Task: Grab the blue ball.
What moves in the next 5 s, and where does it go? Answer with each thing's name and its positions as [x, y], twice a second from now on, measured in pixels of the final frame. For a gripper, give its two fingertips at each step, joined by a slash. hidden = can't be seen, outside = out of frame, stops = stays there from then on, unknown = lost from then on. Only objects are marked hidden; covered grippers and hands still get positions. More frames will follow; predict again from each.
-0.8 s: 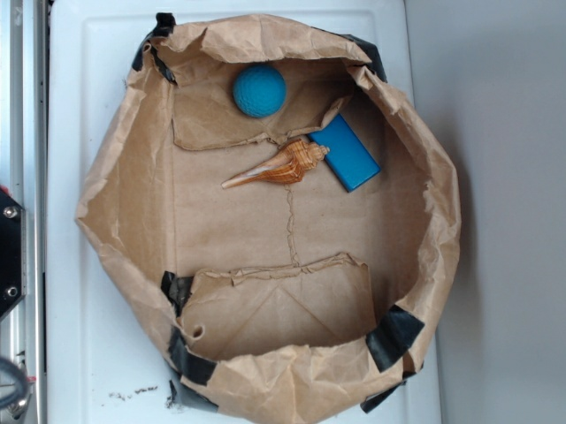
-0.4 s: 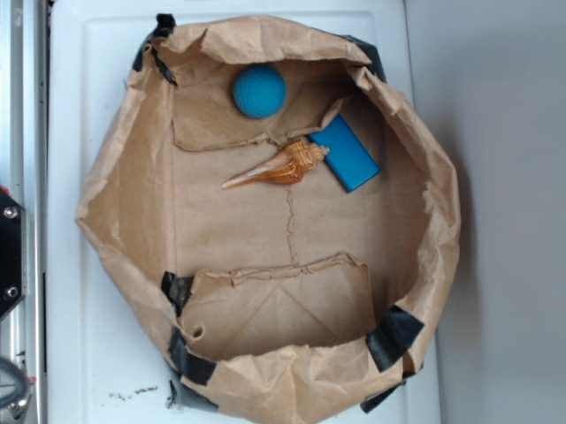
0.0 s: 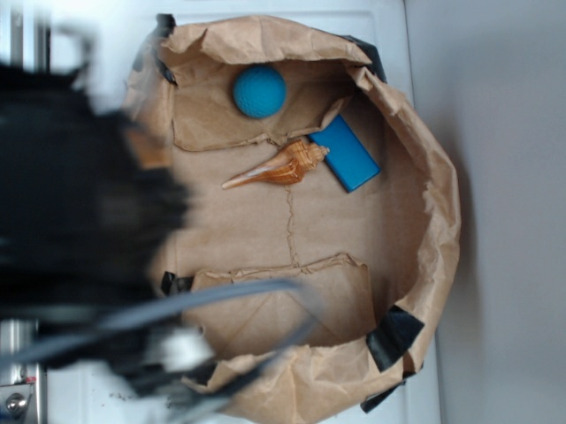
blue ball: [259, 90] hidden hidden hidden hidden [260, 89] [262, 83] [265, 92] [269, 109] [268, 131] [253, 156]
robot gripper: [133, 181]/[146, 274] [216, 137]/[270, 205] [252, 107]/[331, 156] [219, 99]/[295, 136] [219, 86]/[289, 116] [227, 74]/[290, 97] [233, 70]/[291, 90] [239, 79]/[293, 99] [245, 95]/[295, 121] [244, 114]/[286, 150] [228, 132]/[256, 185]

